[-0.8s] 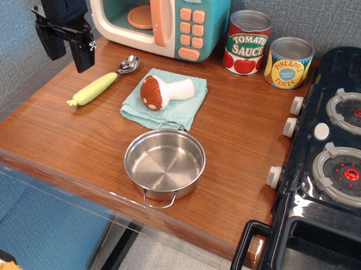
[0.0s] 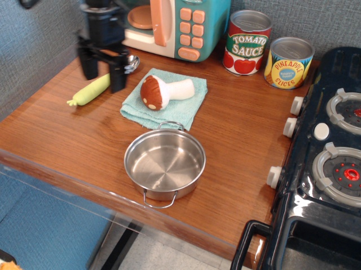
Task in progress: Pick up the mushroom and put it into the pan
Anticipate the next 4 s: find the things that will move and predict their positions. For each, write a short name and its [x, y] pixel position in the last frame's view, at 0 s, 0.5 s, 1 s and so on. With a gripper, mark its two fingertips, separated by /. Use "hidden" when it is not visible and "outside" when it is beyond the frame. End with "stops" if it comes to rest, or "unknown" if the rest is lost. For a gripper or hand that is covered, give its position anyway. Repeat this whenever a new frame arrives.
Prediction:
brown and white plush mushroom: [164, 92] [164, 92] [166, 92] [165, 89] [164, 72] [166, 84] [173, 120] [173, 145] [169, 155]
black robot gripper: [91, 78]/[118, 91] [141, 70]/[163, 88] [158, 77]/[179, 96] [159, 79]/[175, 95] [162, 67]/[171, 75] [166, 79]/[174, 87] [172, 114]/[180, 123] [173, 124]/[186, 145] [167, 116]/[185, 148]

